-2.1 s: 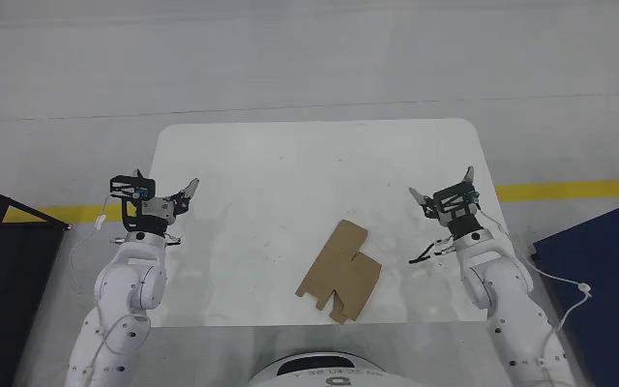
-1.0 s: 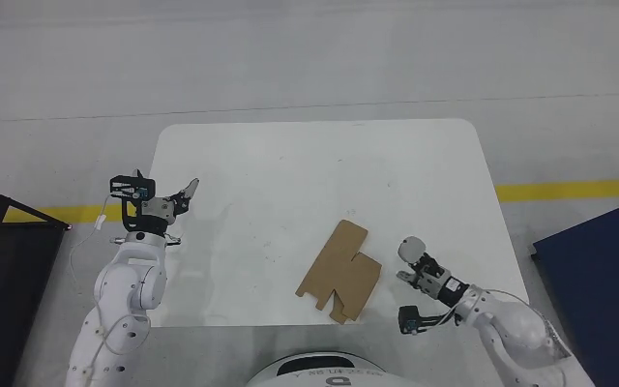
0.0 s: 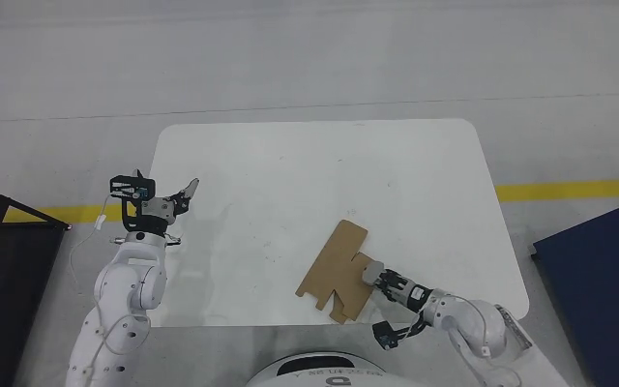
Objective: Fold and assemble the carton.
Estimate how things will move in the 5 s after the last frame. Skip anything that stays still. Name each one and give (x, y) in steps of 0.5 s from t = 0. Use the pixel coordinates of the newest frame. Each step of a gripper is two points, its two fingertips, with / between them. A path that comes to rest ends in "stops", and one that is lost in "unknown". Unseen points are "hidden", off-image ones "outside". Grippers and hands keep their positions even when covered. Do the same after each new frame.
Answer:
brown cardboard carton: (340, 273) (341, 260) (379, 168) (398, 124) (411, 98) (424, 71) (426, 63) (375, 89) (415, 84) (400, 91) (388, 104)
robot's right gripper: (373, 283)/(364, 268) (359, 267)/(359, 267) (399, 186)/(399, 185) (436, 125)/(436, 125) (436, 125)/(436, 125) (444, 101)/(444, 101) (445, 92)/(445, 92) (379, 118)/(379, 118) (415, 132)/(415, 131) (388, 119)/(389, 118) (417, 128)/(418, 127)

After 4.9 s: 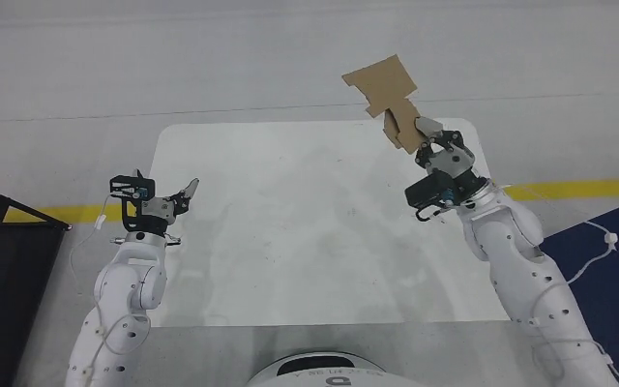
brown cardboard carton: (391, 100) (376, 119) (362, 139) (348, 151) (337, 142) (329, 130) (327, 127) (323, 136) (309, 181) (308, 200) (309, 205)
robot's left gripper: (137, 173)/(201, 182) (137, 173)/(201, 182) (238, 160)/(275, 197) (260, 173)/(277, 212) (311, 183)/(299, 212) (322, 164)/(315, 179) (325, 165)/(325, 165) (321, 168)/(321, 168) (291, 198)/(291, 198) (294, 207)/(294, 207) (292, 212)/(292, 212)
robot's right gripper: (413, 120)/(414, 119) (418, 129)/(418, 129) (373, 164)/(374, 163) (356, 194)/(356, 193) (357, 165)/(357, 164) (338, 158)/(338, 158) (335, 155)/(335, 154) (354, 153)/(354, 135) (386, 175)/(409, 121) (335, 226)/(348, 157) (332, 226)/(339, 174)

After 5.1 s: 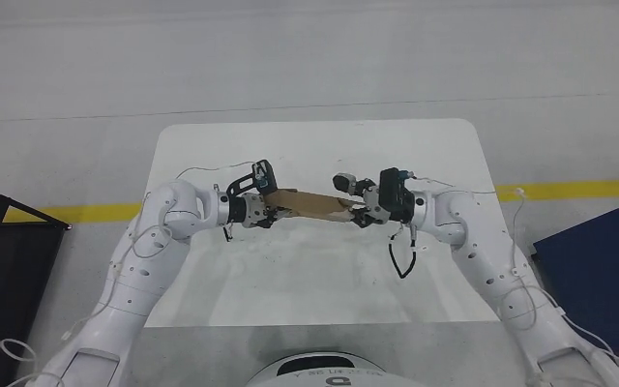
brown cardboard carton: (309, 205) (319, 179) (329, 152) (326, 151) (319, 157) (312, 162) (303, 176) (300, 169) (297, 168) (291, 179) (294, 164)
robot's left gripper: (292, 211)/(293, 212) (293, 206)/(293, 206) (275, 170)/(281, 204) (293, 149)/(295, 173) (296, 150)/(296, 150) (284, 163)/(284, 163) (279, 171)/(279, 171) (272, 157)/(272, 158) (267, 159)/(267, 159) (270, 164)/(270, 164) (271, 158)/(271, 158)
robot's right gripper: (329, 220)/(334, 177) (328, 197)/(328, 196) (375, 151)/(375, 150) (367, 150)/(367, 149) (366, 144)/(366, 144) (354, 186)/(358, 144) (334, 210)/(345, 154) (304, 243)/(302, 193) (336, 210)/(340, 151) (312, 224)/(316, 179) (295, 231)/(296, 181)

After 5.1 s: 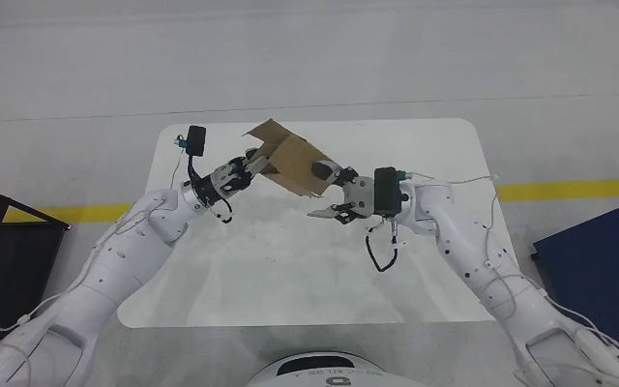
brown cardboard carton: (295, 161) (294, 163) (293, 165) (292, 166) (289, 166) (301, 168) (297, 174) (289, 174) (282, 165) (286, 167) (294, 172)
robot's left gripper: (270, 156)/(270, 157) (270, 155)/(270, 155) (270, 155)/(270, 155) (267, 154)/(267, 155) (268, 156)/(268, 156) (283, 164)/(283, 164) (288, 163)/(288, 163) (289, 166)/(289, 166) (279, 160)/(279, 160) (282, 165)/(282, 165) (287, 169)/(287, 169)
robot's right gripper: (310, 220)/(315, 164) (340, 216)/(353, 138) (340, 216)/(353, 138) (373, 187)/(395, 121) (379, 178)/(409, 121) (366, 173)/(403, 118) (341, 185)/(371, 124) (317, 189)/(345, 123) (311, 204)/(335, 132) (318, 188)/(347, 121) (312, 198)/(335, 133)

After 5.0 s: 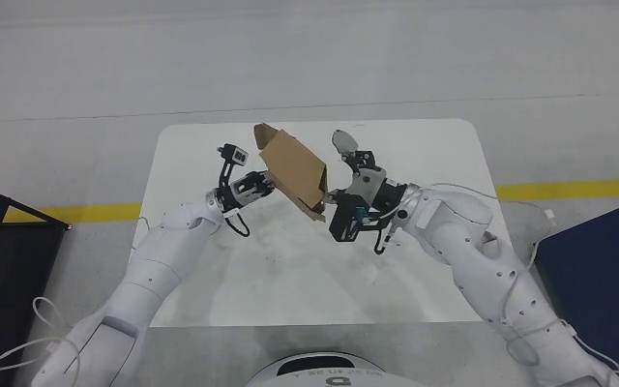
brown cardboard carton: (294, 172) (299, 165) (294, 169) (291, 166) (286, 163) (279, 160) (293, 168) (291, 181) (281, 180) (275, 167) (270, 162)
robot's left gripper: (287, 169)/(287, 169) (287, 172)/(287, 172) (280, 170)/(280, 170) (273, 166)/(273, 166) (266, 155)/(266, 155) (262, 146)/(262, 146) (266, 160)/(266, 160) (279, 161)/(279, 161) (281, 155)/(281, 155) (271, 146)/(271, 146) (266, 141)/(266, 141)
robot's right gripper: (312, 198)/(335, 133) (314, 179)/(330, 137) (314, 191)/(321, 148) (309, 171)/(311, 159) (299, 167)/(300, 165) (286, 178)/(288, 164) (332, 180)/(377, 120) (309, 190)/(337, 130) (285, 202)/(307, 137) (311, 185)/(350, 118) (313, 184)/(353, 118)

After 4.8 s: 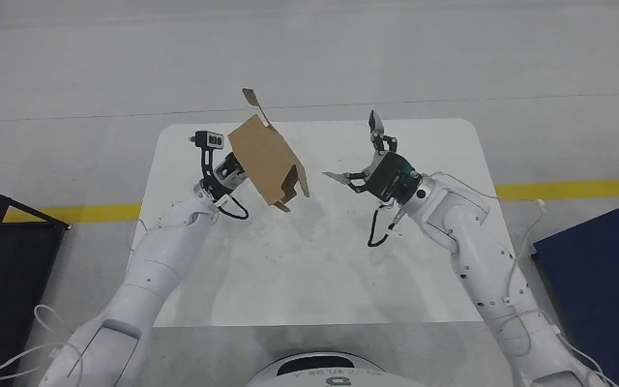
brown cardboard carton: (268, 162) (274, 163) (281, 165) stops
robot's left gripper: (265, 140)/(264, 140) (274, 146)/(274, 146) (284, 152)/(284, 152) (290, 158)/(290, 158) (284, 154)/(283, 154) (288, 157)/(288, 157) (291, 159)/(290, 158) (280, 152)/(280, 152) stops
robot's right gripper: (322, 177)/(366, 114) (296, 194)/(330, 124) (283, 197)/(318, 127) (287, 194)/(323, 126) (303, 193)/(342, 120) (289, 209)/(318, 134) (282, 196)/(313, 128) (296, 196)/(331, 123) (303, 209)/(320, 140) (302, 214)/(314, 147) (300, 216)/(313, 149)

